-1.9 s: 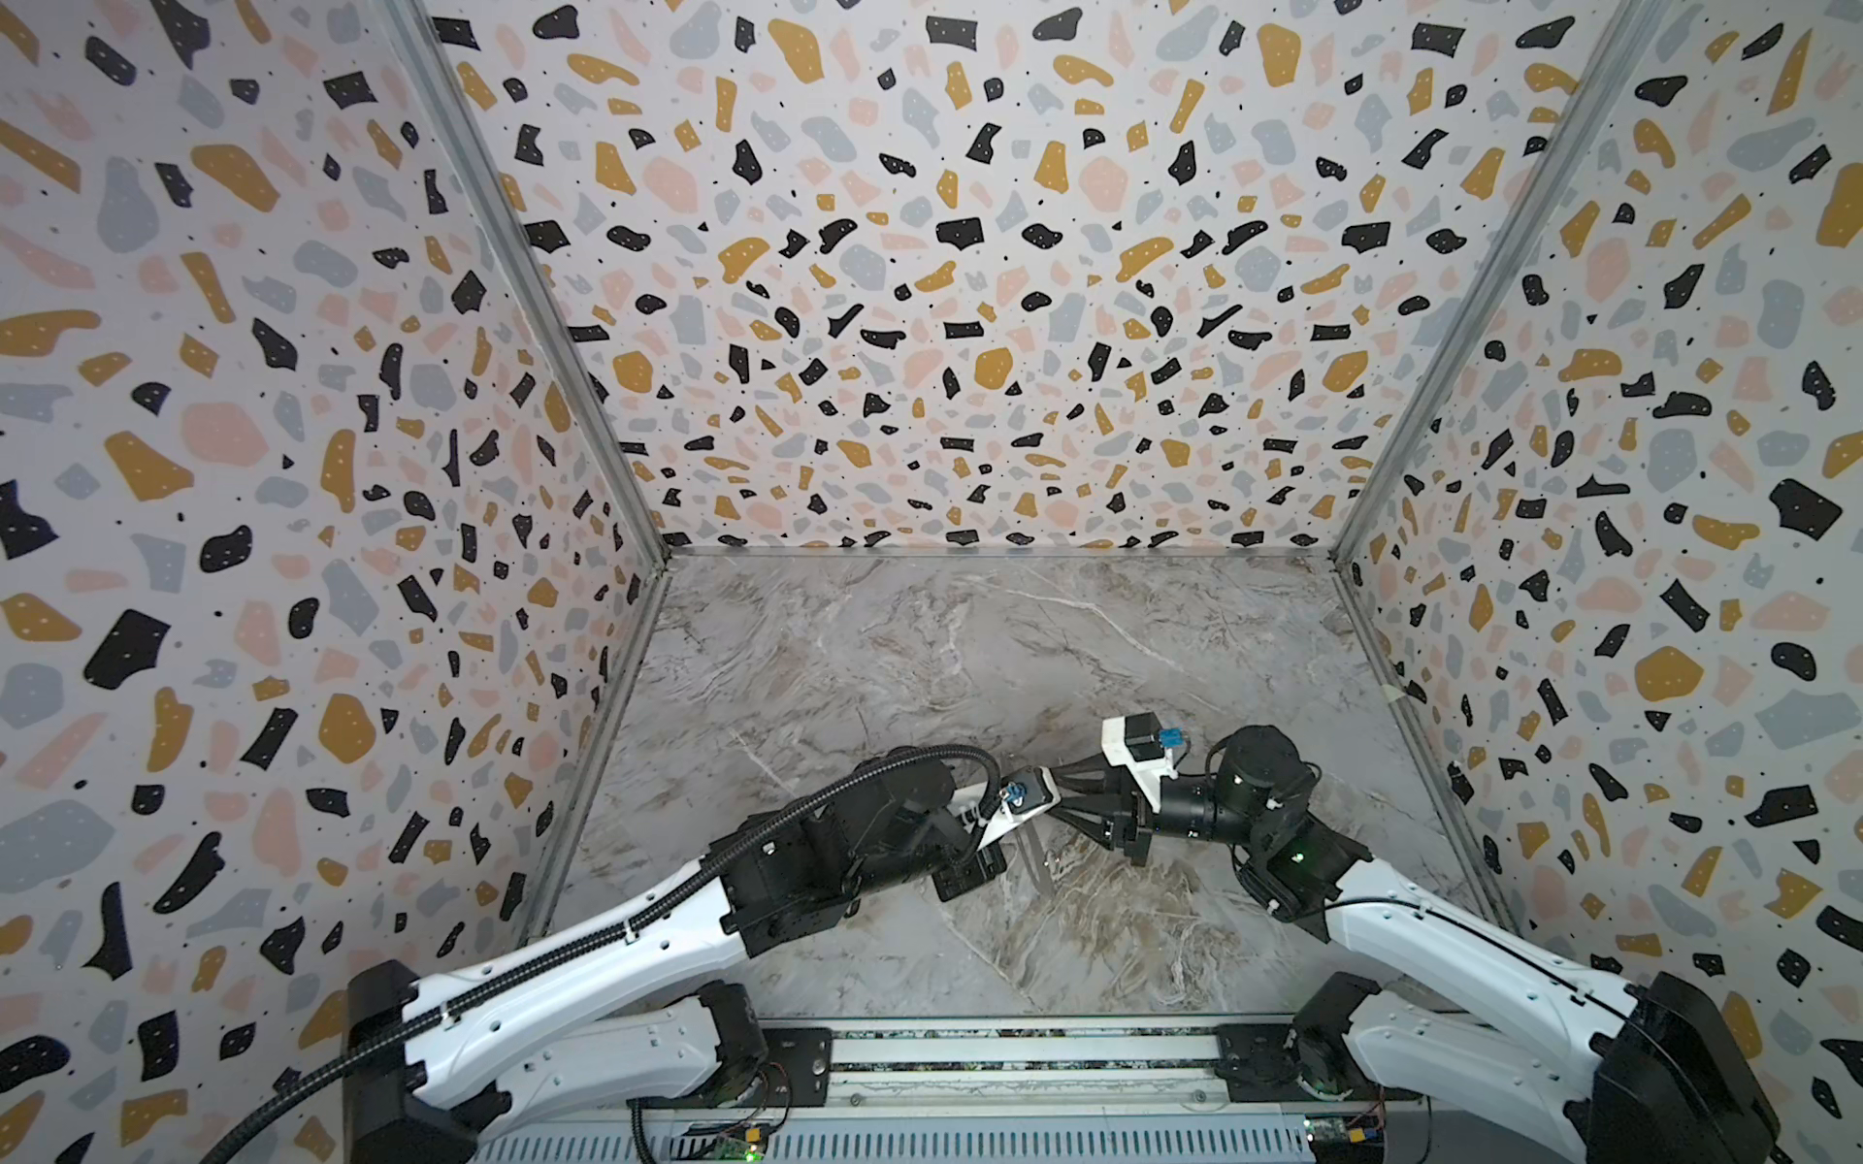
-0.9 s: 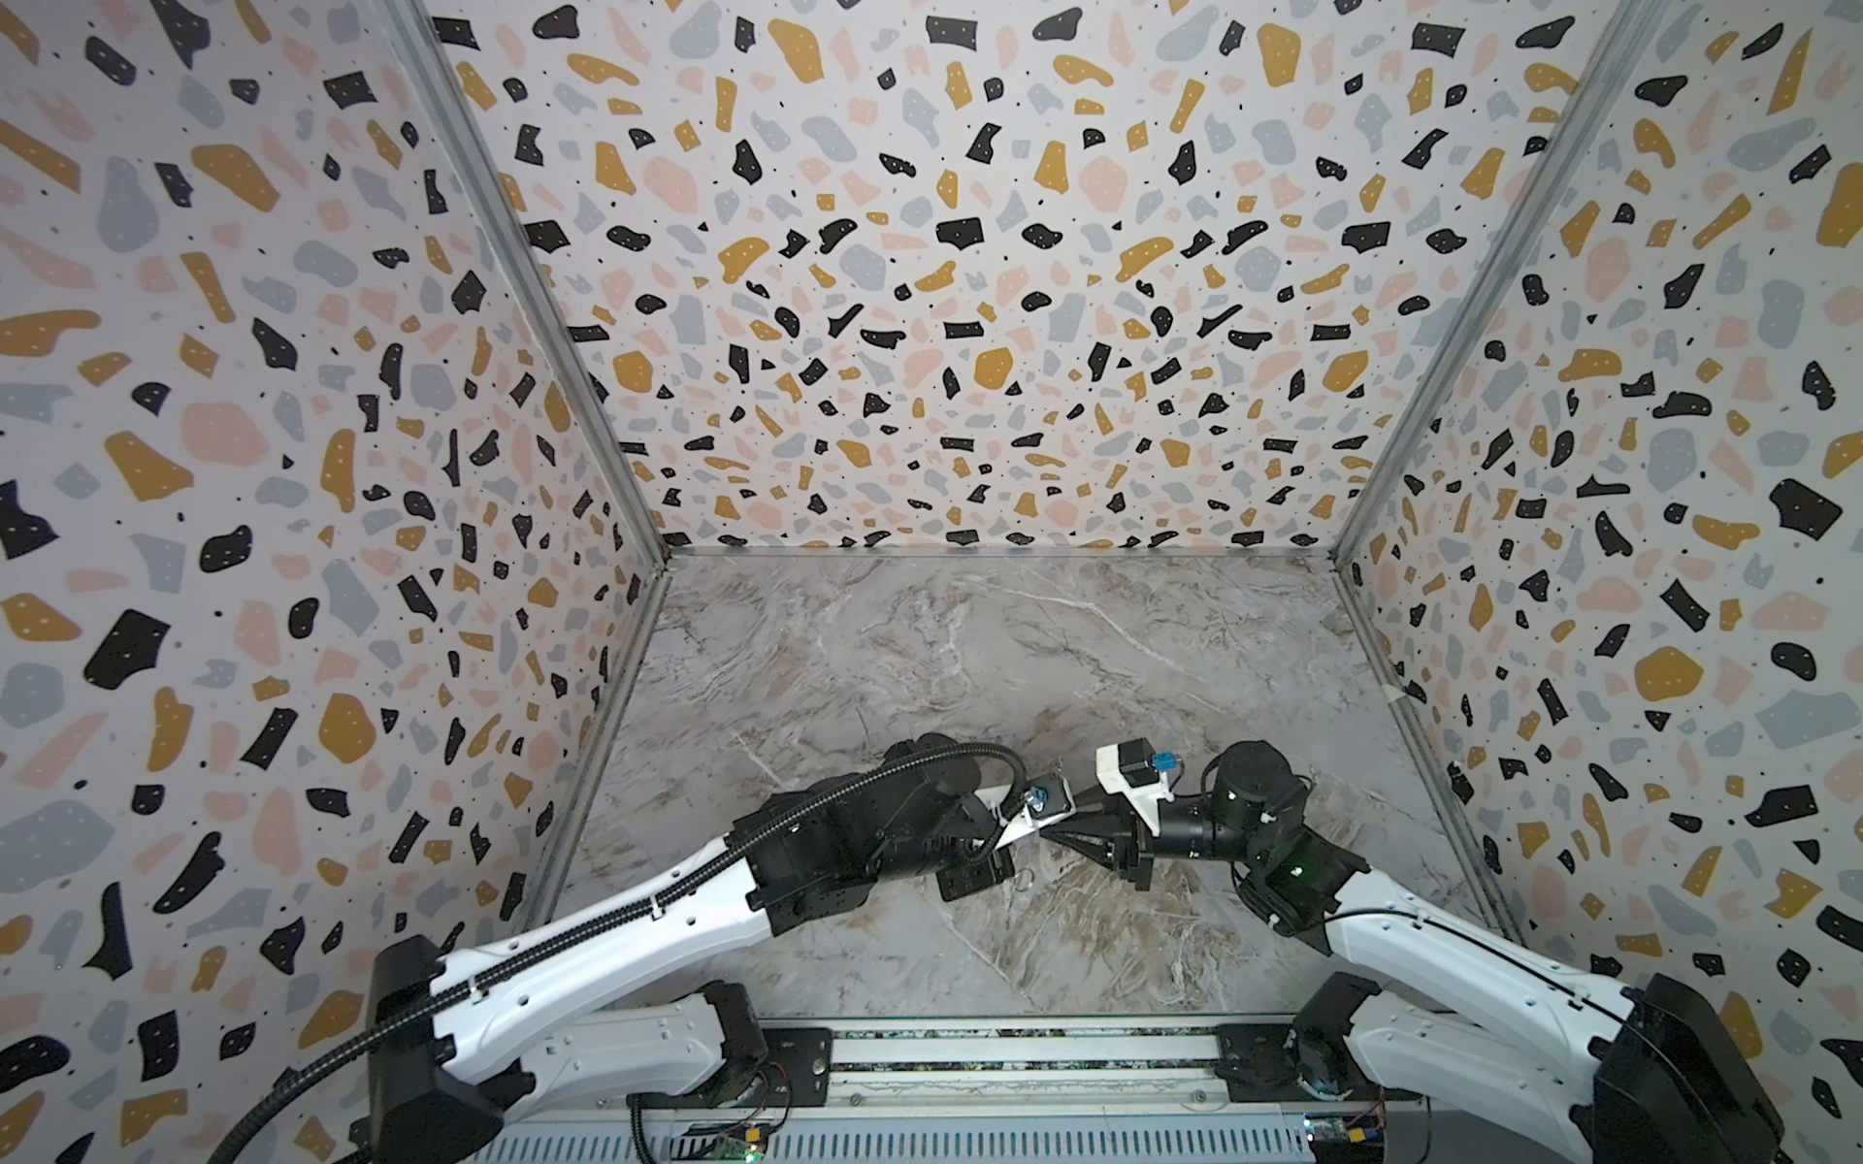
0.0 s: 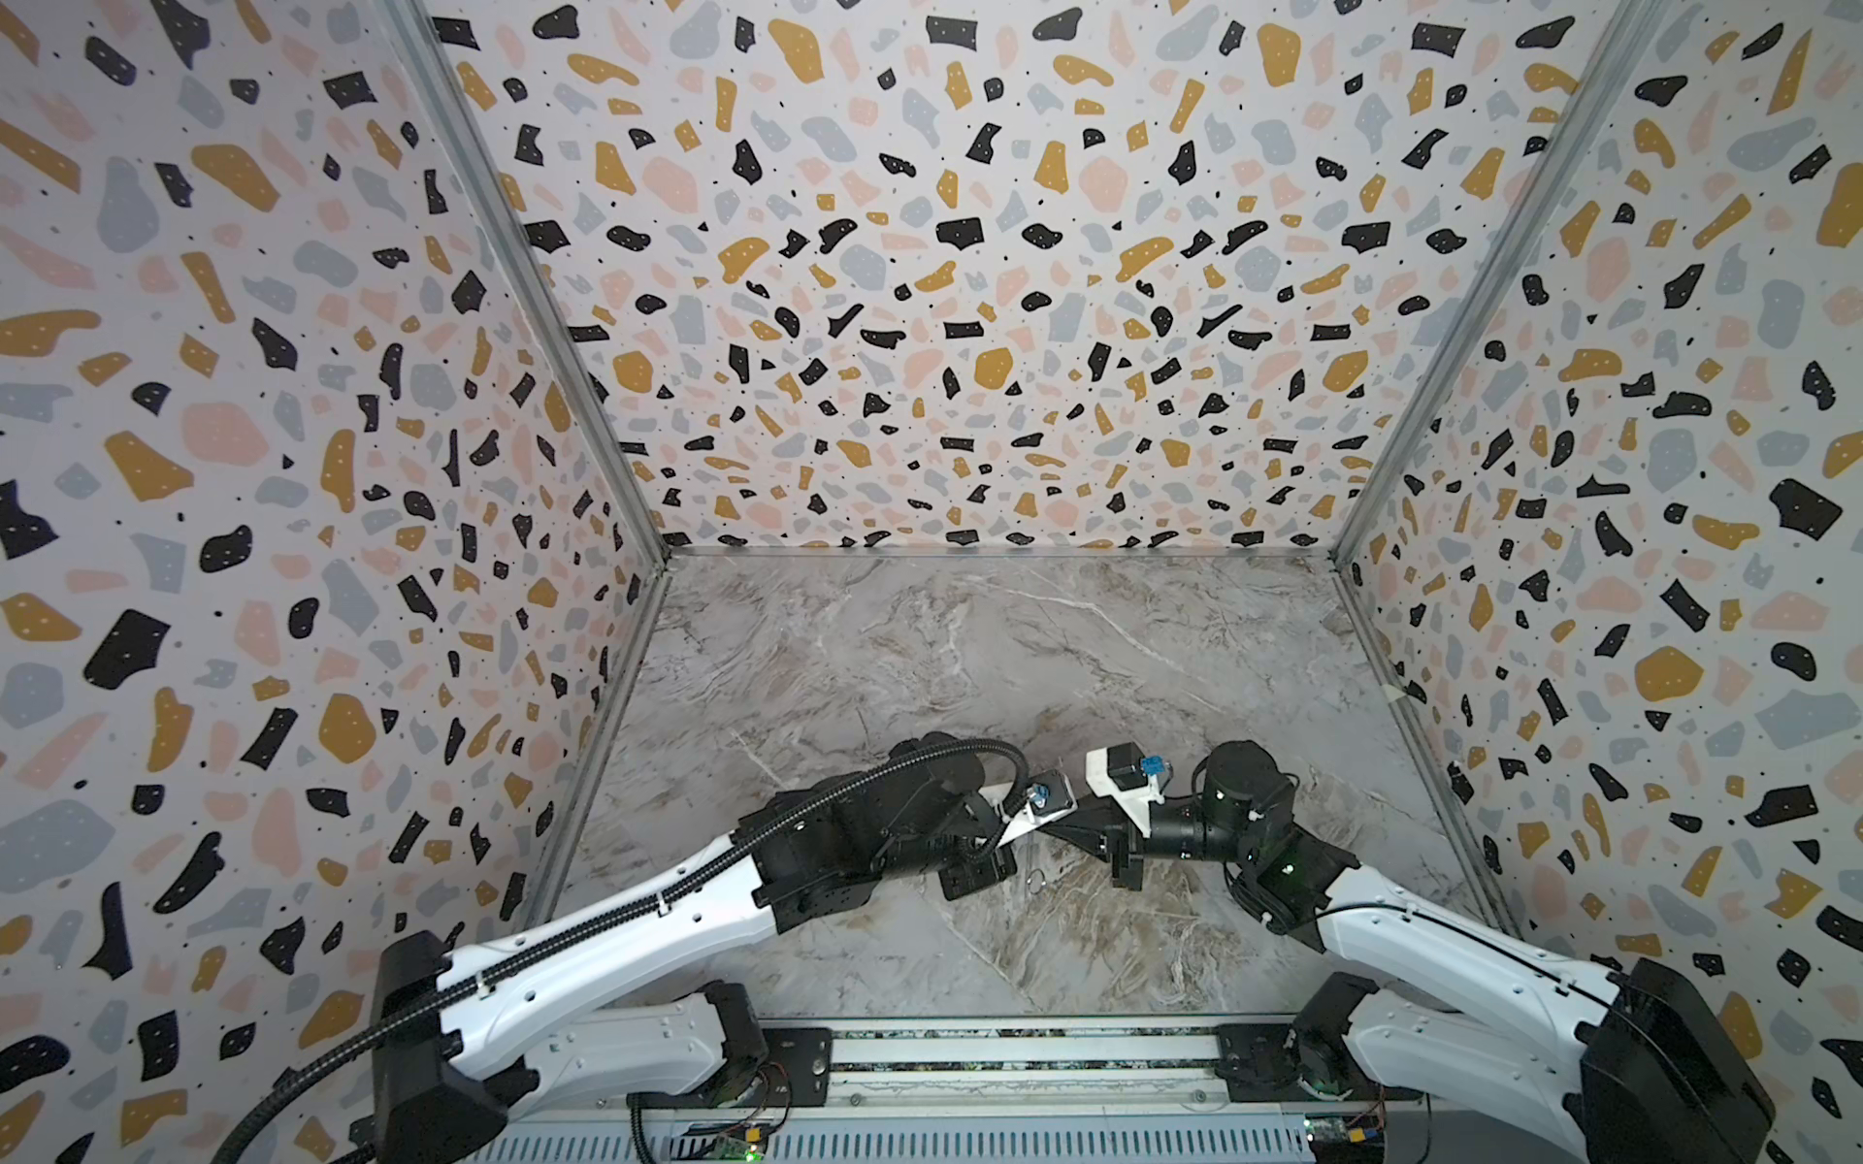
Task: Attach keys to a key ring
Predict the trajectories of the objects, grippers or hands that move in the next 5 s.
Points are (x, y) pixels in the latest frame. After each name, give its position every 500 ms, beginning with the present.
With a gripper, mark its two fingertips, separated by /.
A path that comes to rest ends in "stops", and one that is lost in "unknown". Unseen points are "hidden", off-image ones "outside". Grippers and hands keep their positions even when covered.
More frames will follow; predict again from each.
left gripper: (1039, 826)/(1039, 835) (1026, 818)/(1026, 827) (1005, 829)/(1005, 838) (1013, 827)/(1013, 835) (1018, 832)/(1018, 840) (1021, 832)/(1021, 841) (1020, 837)/(1020, 846) (1014, 846)/(1014, 854) (998, 867)/(998, 876) stops
right gripper: (1033, 821)/(1033, 829) (1028, 811)/(1028, 820) (1039, 801)/(1039, 810) (1031, 812)/(1031, 821) (1036, 812)/(1036, 821) (1036, 809)/(1036, 821) (1048, 779)/(1050, 813) (1081, 754)/(1069, 784) (1126, 781)/(1107, 798) (1128, 794)/(1112, 806) (1124, 804)/(1112, 813)

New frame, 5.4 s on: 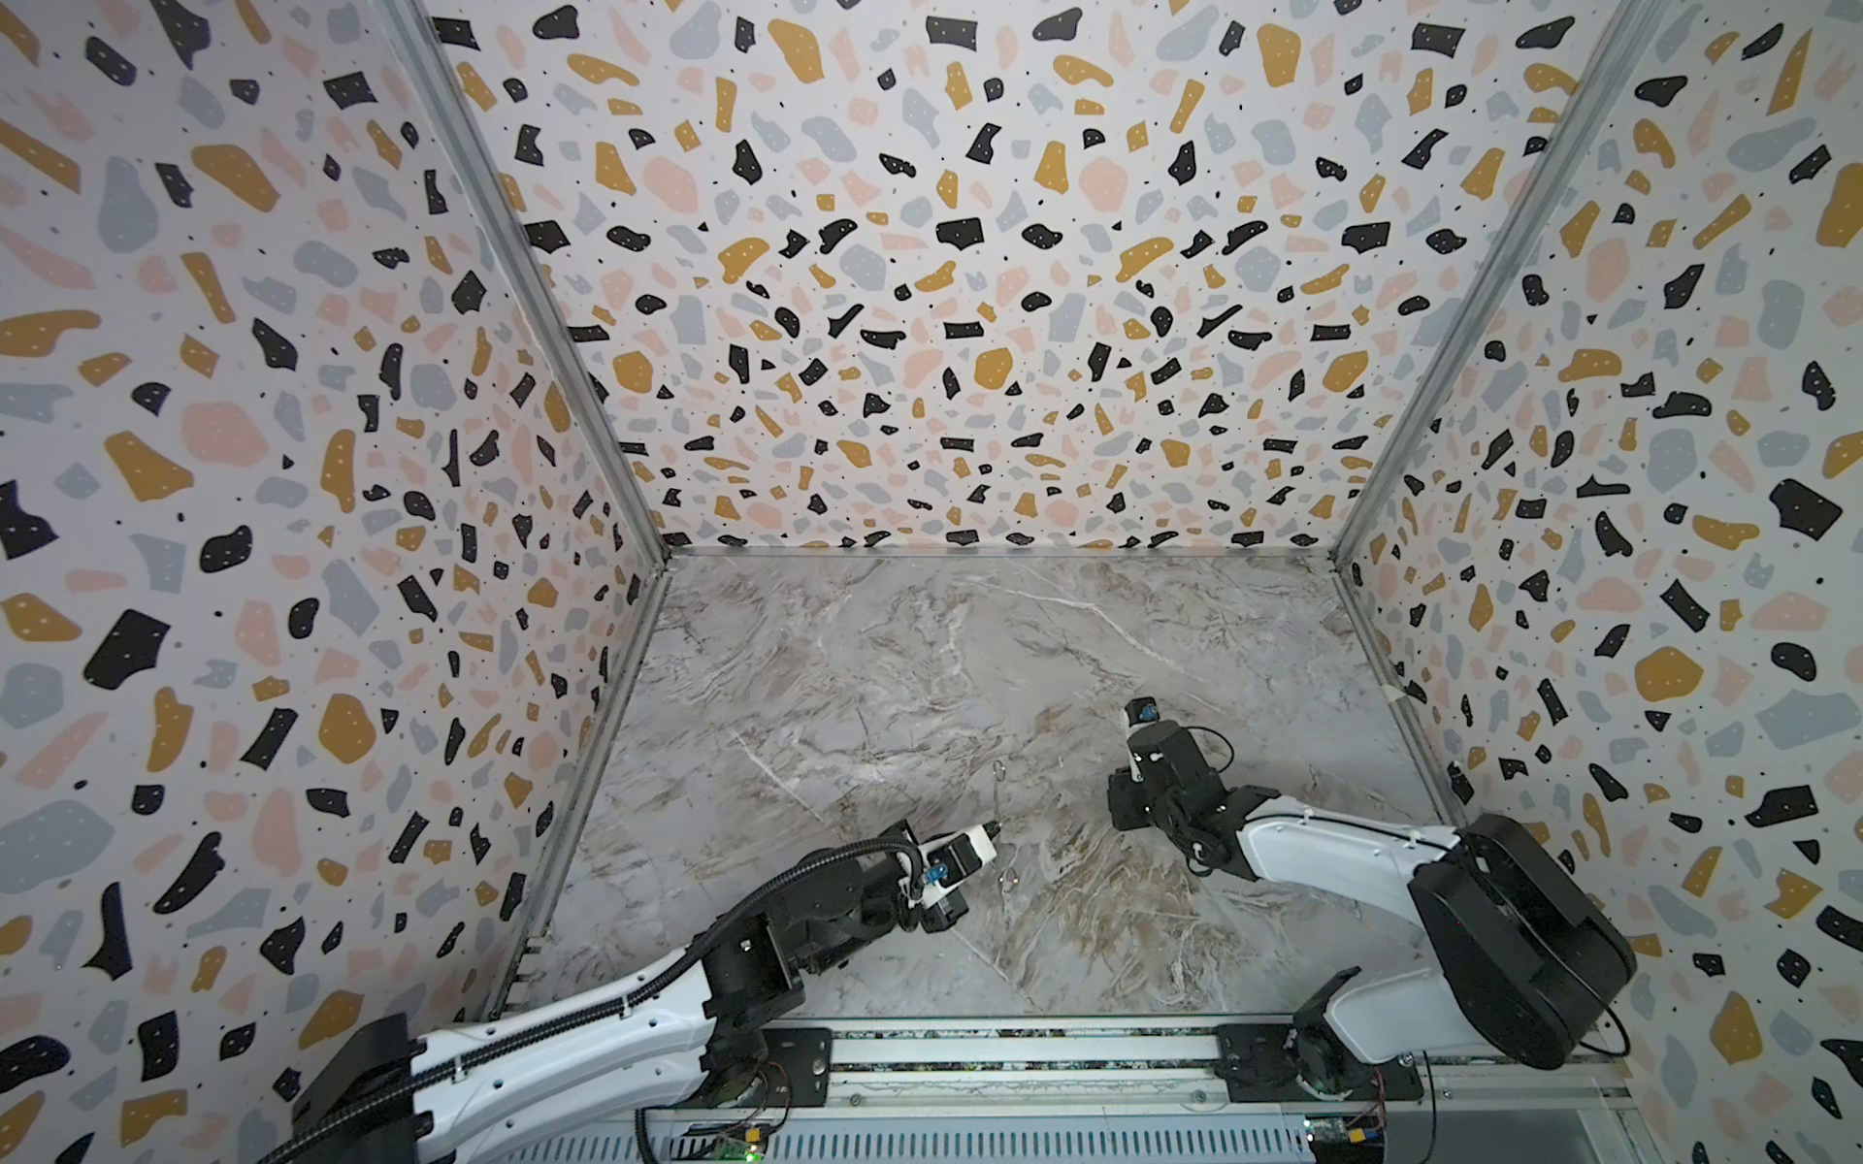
metal key ring holder: (1007, 856) (1002, 848) (997, 841) (992, 835) (989, 834) (987, 832) (987, 835) (1005, 844) (1031, 849) (1046, 851) (1051, 854)
green-headed key: hidden hidden hidden hidden hidden hidden hidden (1092, 777) (1080, 794) (1072, 809) (1069, 819)
left gripper: (981, 861)/(981, 870) (979, 861)/(979, 870) (977, 861)/(977, 870) (975, 861)/(975, 870) (974, 861)/(974, 870) (972, 861)/(972, 870) (972, 861)/(972, 870) (982, 864)/(982, 872) (1001, 866)/(1001, 875) (1021, 862)/(1021, 870) (1040, 853)/(1040, 860)
right gripper: (1121, 812)/(1112, 818) (1120, 817)/(1111, 823) (1119, 822)/(1110, 828) (1118, 827)/(1109, 833) (1118, 828)/(1111, 834) (1118, 829)/(1112, 835) (1125, 804)/(1121, 810) (1096, 774)/(1096, 782) (1079, 786)/(1079, 794) (1072, 801)/(1072, 809) (1069, 811)/(1069, 819)

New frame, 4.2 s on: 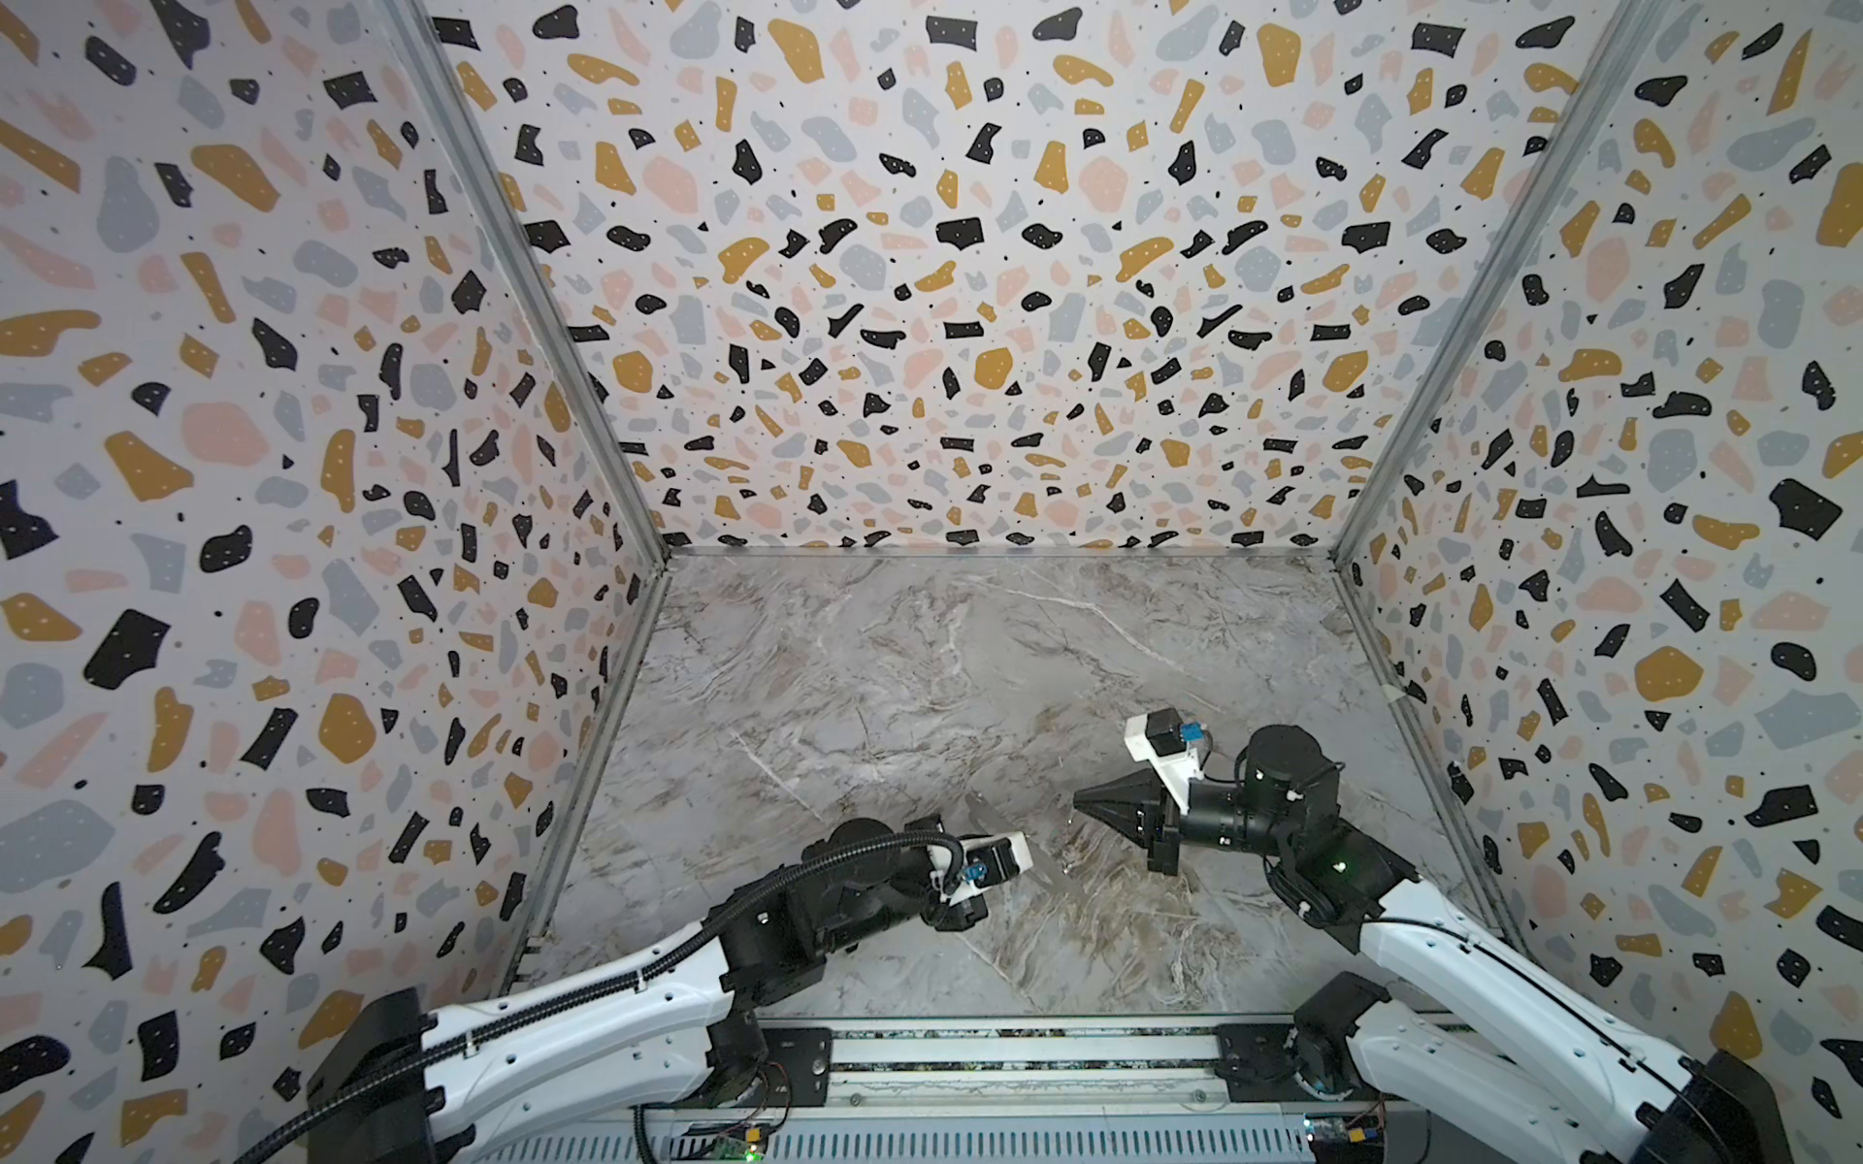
green-headed key: (1074, 803) (1071, 813) (1068, 824) (1064, 847) (1059, 861) (1061, 858) (1063, 854) (1065, 850) (1062, 856) stops
left gripper: (1010, 867)/(1010, 876) (1029, 858)/(1029, 866) (1048, 850)/(1048, 856) stops
right gripper: (1074, 794)/(1074, 803) (1071, 805)/(1071, 813) (1068, 815)/(1068, 824) (1065, 837)/(1065, 843) stops

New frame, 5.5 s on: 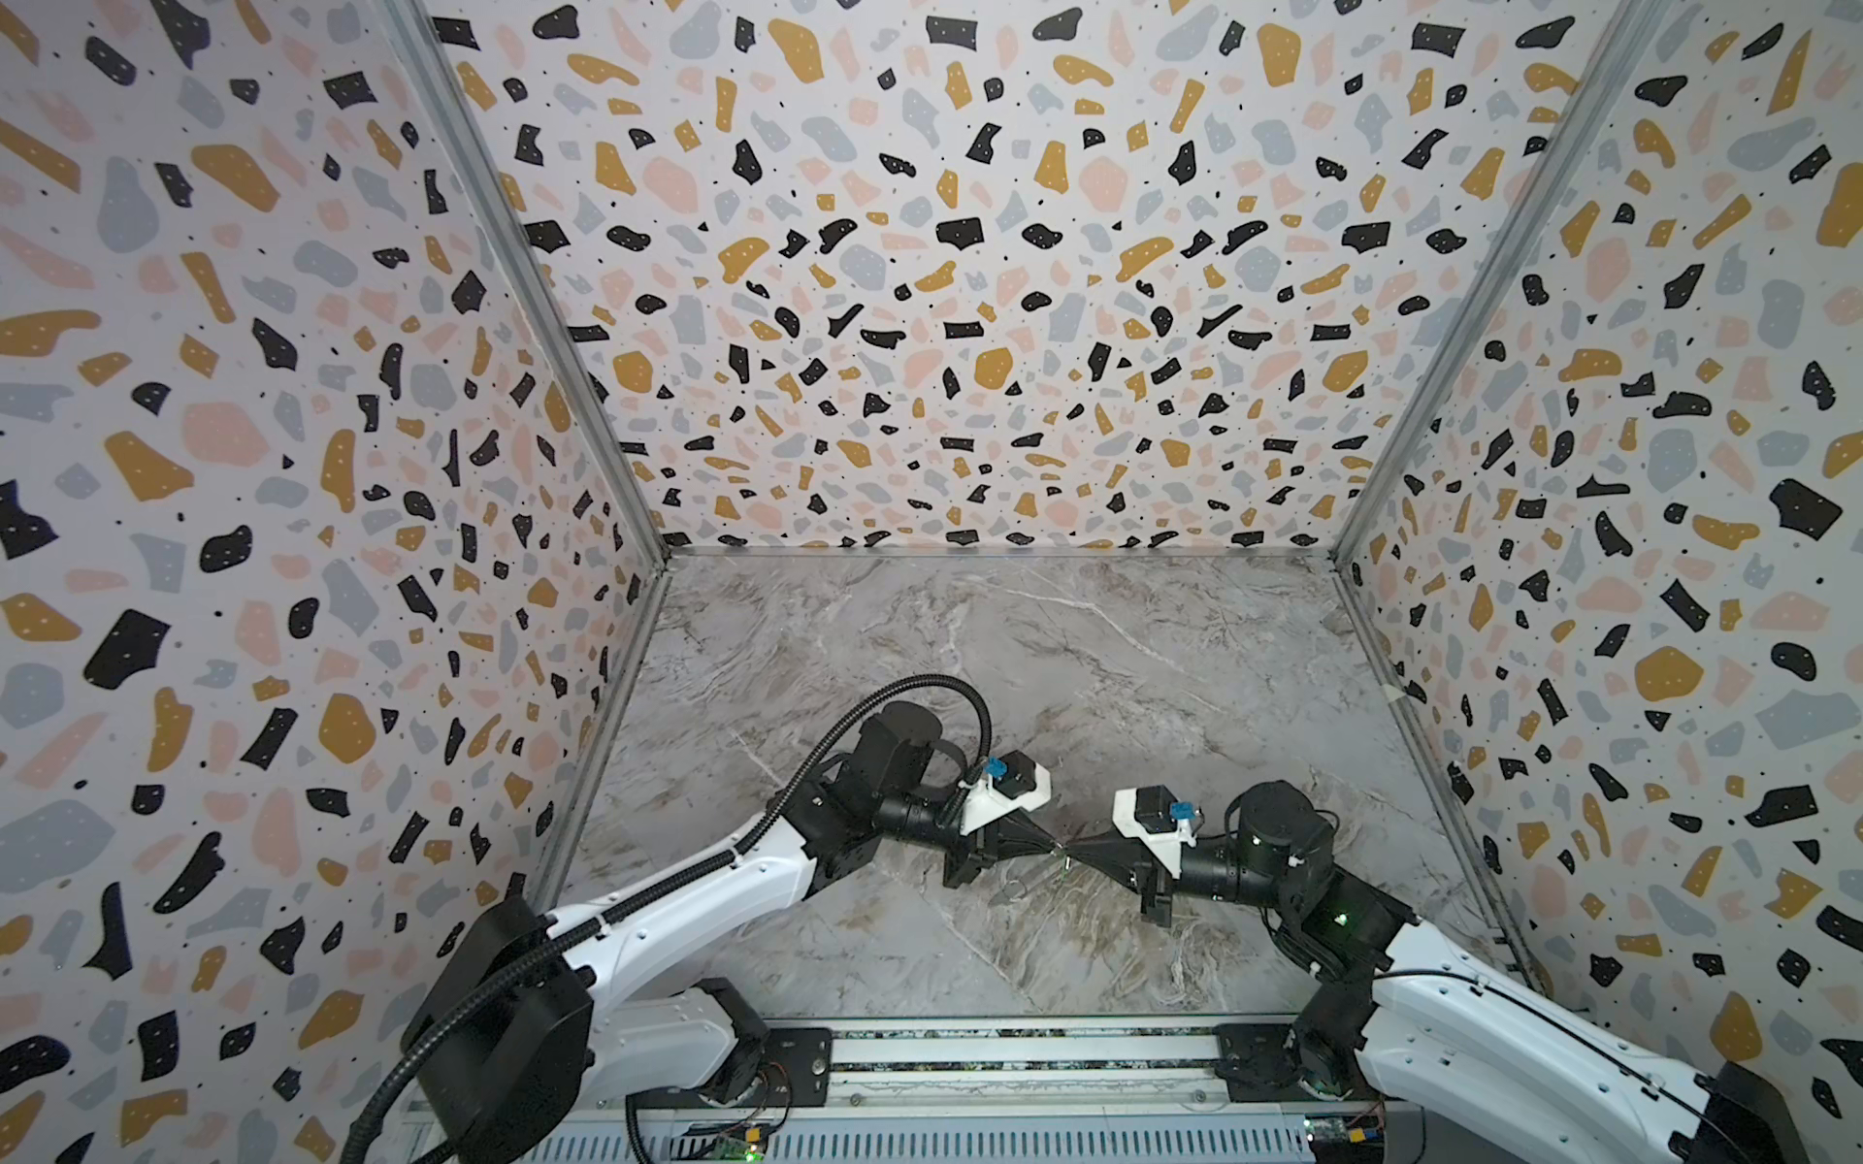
left gripper: (1057, 841)/(1057, 847) (1057, 832)/(1057, 838) (1054, 818)/(1054, 824) (1042, 780)/(1042, 789) (1045, 803)/(1048, 824) (1047, 818)/(1055, 845) (1053, 837)/(1057, 866) (1057, 839)/(1060, 868) (1061, 849)/(1062, 869) stops

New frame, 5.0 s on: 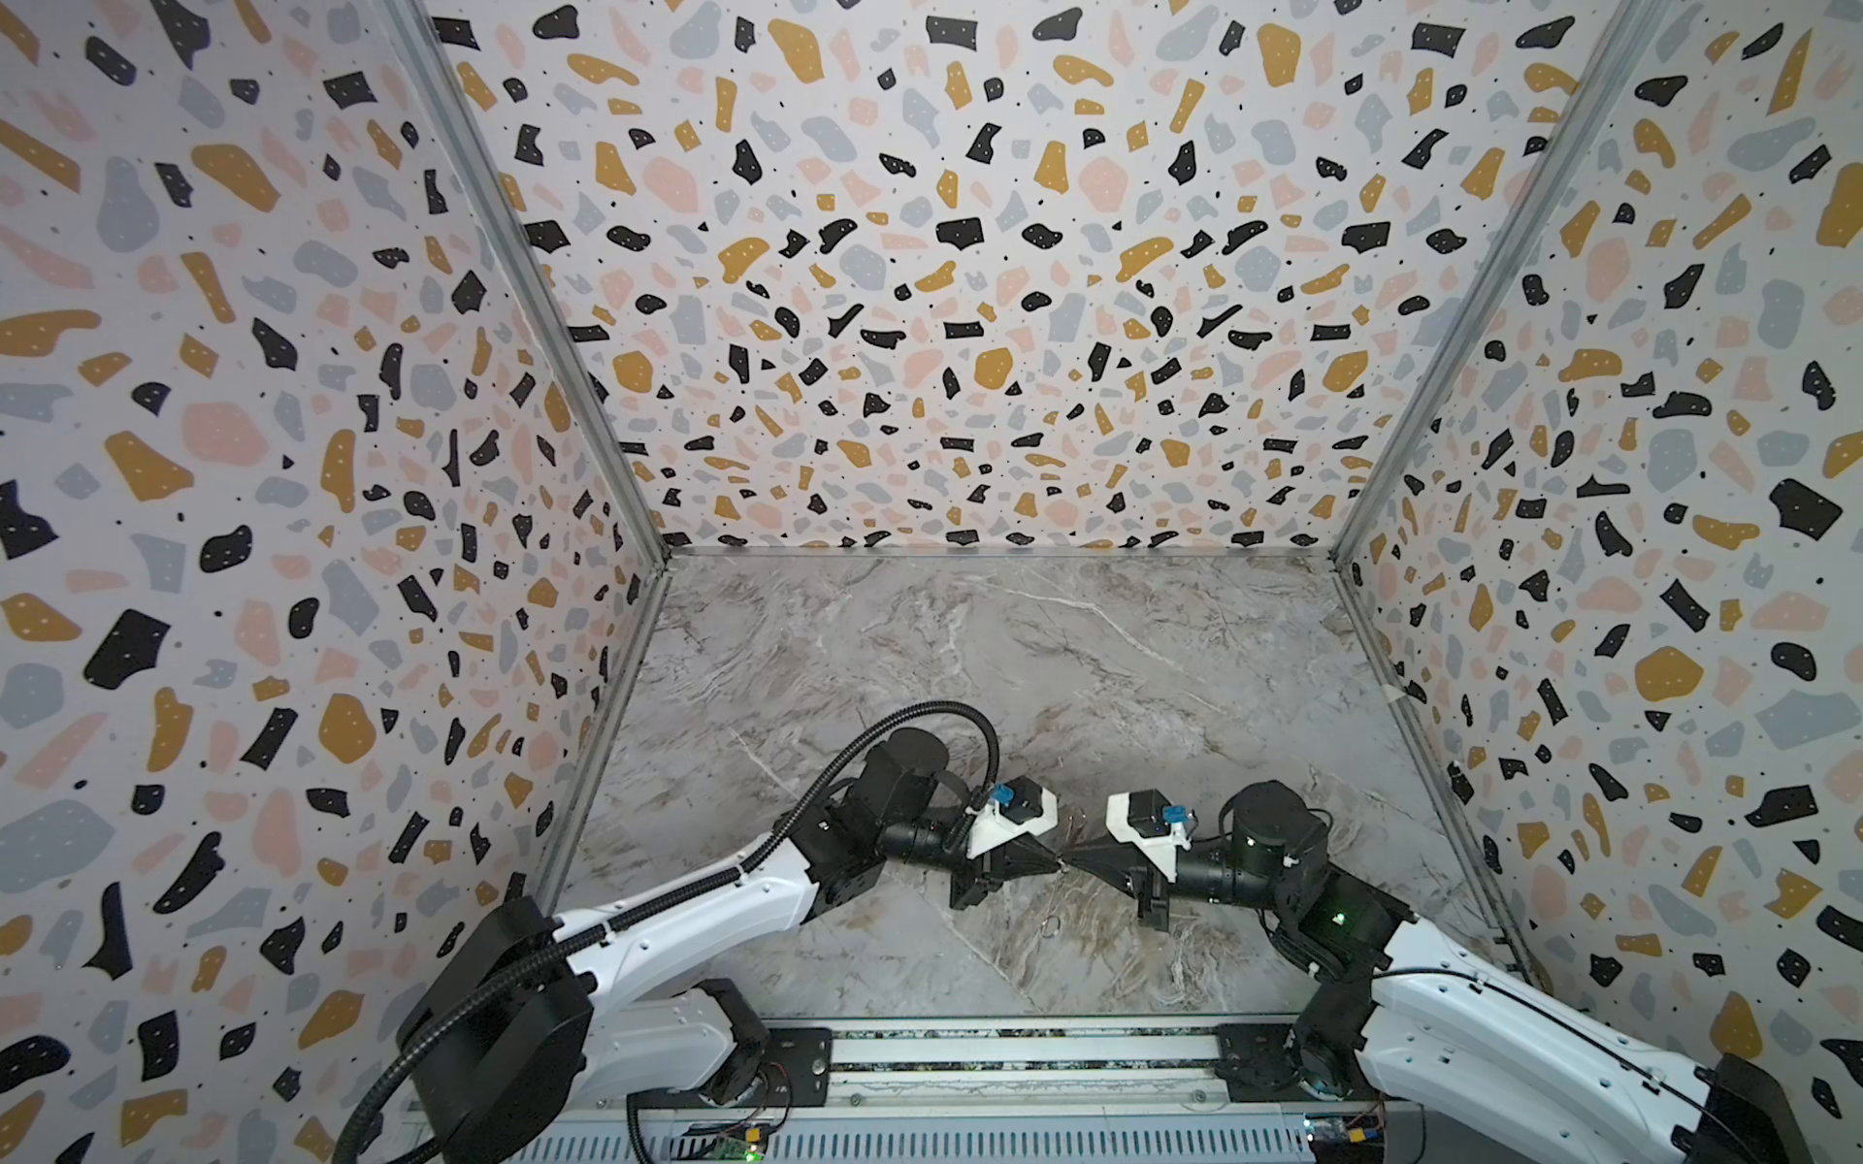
left gripper: (1059, 858)/(1059, 867) (1062, 853)/(1062, 859) (1062, 844)/(1062, 853) (1056, 834)/(1056, 843) (1051, 829)/(1051, 838) (1047, 824)/(1048, 835) (1043, 814)/(1045, 839) (1049, 830)/(1051, 859) (1057, 841)/(1057, 867) stops

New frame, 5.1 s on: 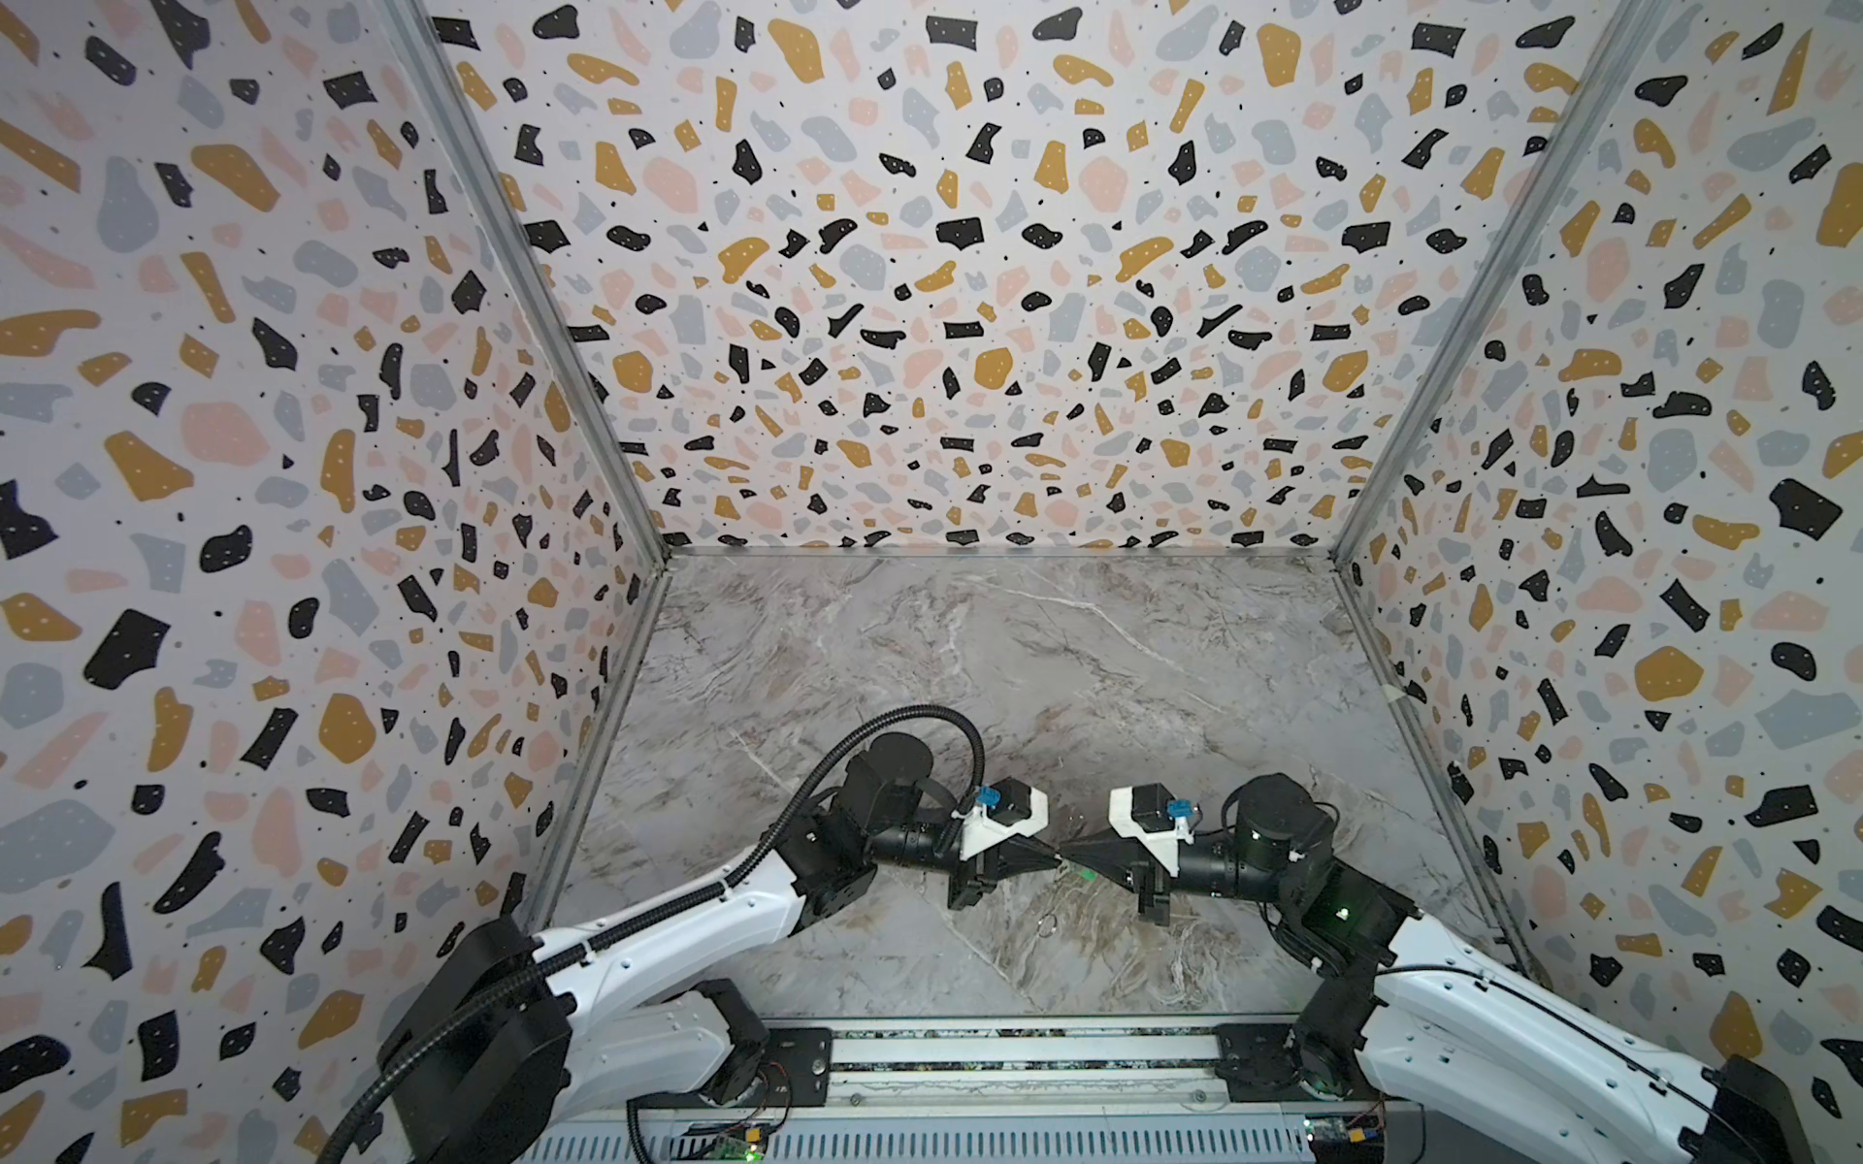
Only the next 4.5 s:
left gripper: (1059, 856)/(1059, 864) (1061, 852)/(1061, 859) (1060, 845)/(1060, 852) (1050, 824)/(1051, 836) (1037, 802)/(1041, 824) (1038, 810)/(1044, 840) (1047, 833)/(1050, 862) (1053, 845)/(1053, 868) stops

